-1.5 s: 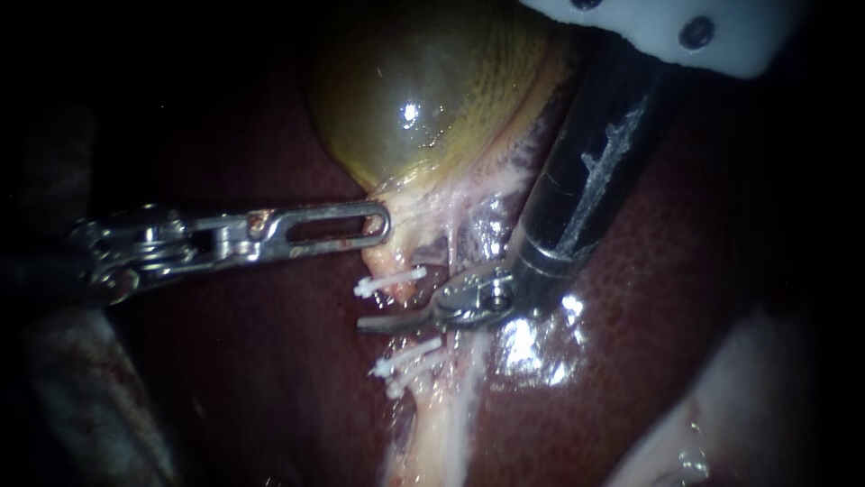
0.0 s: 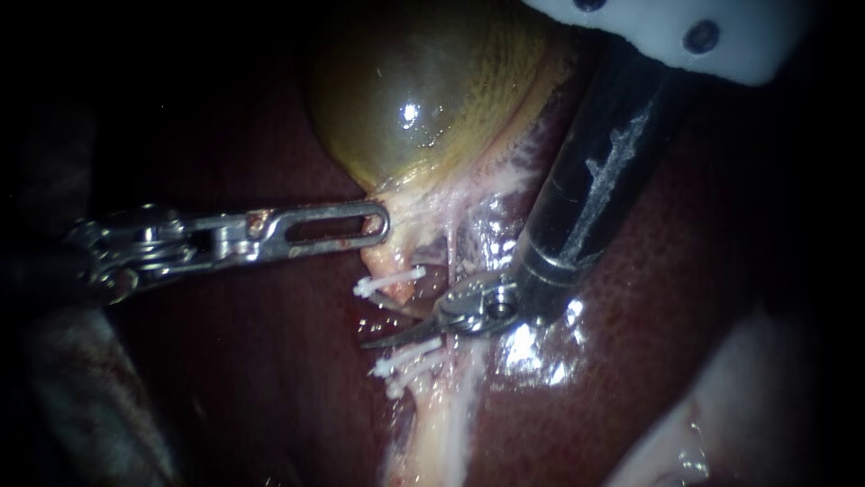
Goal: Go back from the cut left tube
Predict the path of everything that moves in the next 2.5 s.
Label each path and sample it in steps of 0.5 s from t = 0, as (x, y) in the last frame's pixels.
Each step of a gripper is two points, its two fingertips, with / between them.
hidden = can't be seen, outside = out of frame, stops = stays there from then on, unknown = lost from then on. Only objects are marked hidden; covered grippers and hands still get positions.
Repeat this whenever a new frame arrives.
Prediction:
left gripper: (389, 221)/(384, 226) (388, 219)/(382, 224) (386, 217)/(381, 223) (385, 216)/(380, 222) (391, 219)/(385, 224) (408, 225)/(403, 230)
right gripper: (374, 300)/(361, 345) (415, 295)/(405, 344) (455, 290)/(448, 344) (492, 279)/(487, 337) (513, 274)/(510, 333) (517, 274)/(514, 333)

